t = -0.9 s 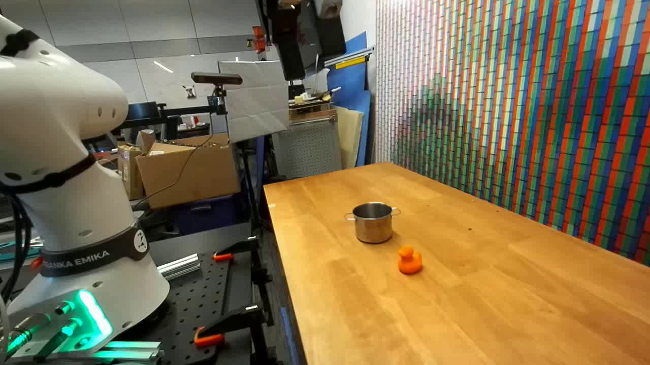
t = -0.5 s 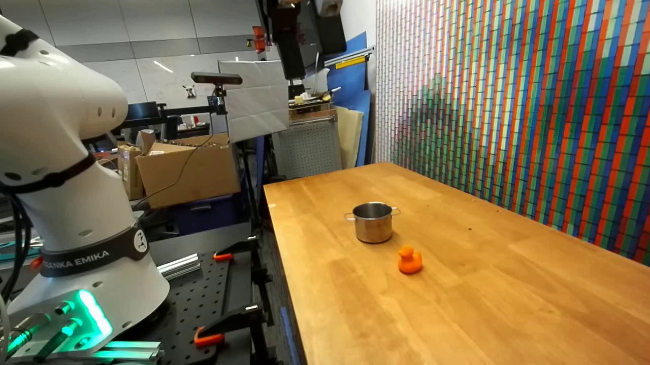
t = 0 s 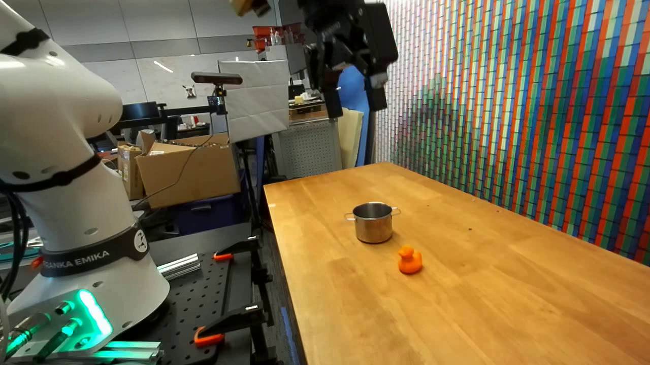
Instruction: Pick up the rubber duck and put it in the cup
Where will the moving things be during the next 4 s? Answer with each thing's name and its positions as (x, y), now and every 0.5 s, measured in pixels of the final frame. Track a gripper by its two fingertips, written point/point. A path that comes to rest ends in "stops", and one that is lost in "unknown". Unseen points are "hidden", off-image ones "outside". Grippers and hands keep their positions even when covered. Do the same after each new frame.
orange rubber duck: (409, 261) (409, 261) (409, 261) (409, 261) (406, 260) (412, 253) (404, 202) (377, 196) hidden
gripper: (378, 110)/(338, 118) (411, 187)/(372, 183) (427, 255)/(390, 238) (421, 280)/(387, 260) (419, 270)/(399, 260) (426, 265)/(411, 256) (417, 212)/(404, 204) (384, 207)/(374, 198) (388, 208)/(371, 194)

